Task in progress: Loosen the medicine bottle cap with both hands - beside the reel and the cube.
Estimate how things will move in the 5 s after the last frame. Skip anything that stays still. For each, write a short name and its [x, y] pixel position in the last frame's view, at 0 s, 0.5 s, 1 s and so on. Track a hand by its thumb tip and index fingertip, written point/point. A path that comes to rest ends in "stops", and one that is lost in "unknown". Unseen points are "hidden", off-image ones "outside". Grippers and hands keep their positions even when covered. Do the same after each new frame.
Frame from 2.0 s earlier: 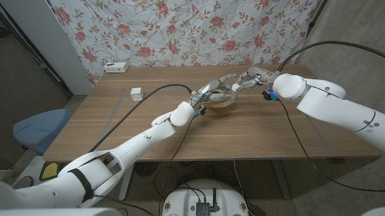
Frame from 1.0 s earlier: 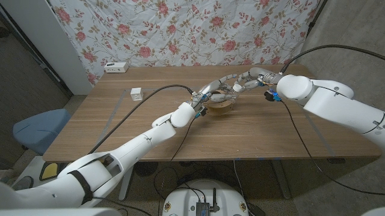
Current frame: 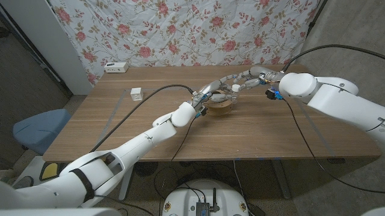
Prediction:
right robot hand: [239, 89]/[233, 85] [238, 90]/[234, 83] [235, 89]/[235, 83] [233, 87]/[236, 84] [232, 86]/[238, 84] [233, 87]/[240, 85] [233, 88]/[240, 85] [233, 89]/[239, 85] stops

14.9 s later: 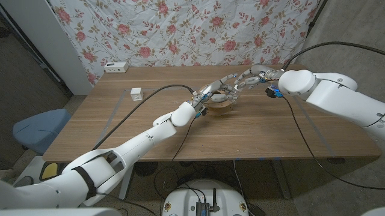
right robot hand: [238, 88]/[235, 84] [237, 88]/[235, 84] [236, 87]/[235, 84] [235, 86]/[236, 83] [234, 85]/[236, 82] [235, 82]/[238, 81] [236, 80]/[240, 80] [235, 80]/[242, 82] [234, 81]/[242, 84] stops

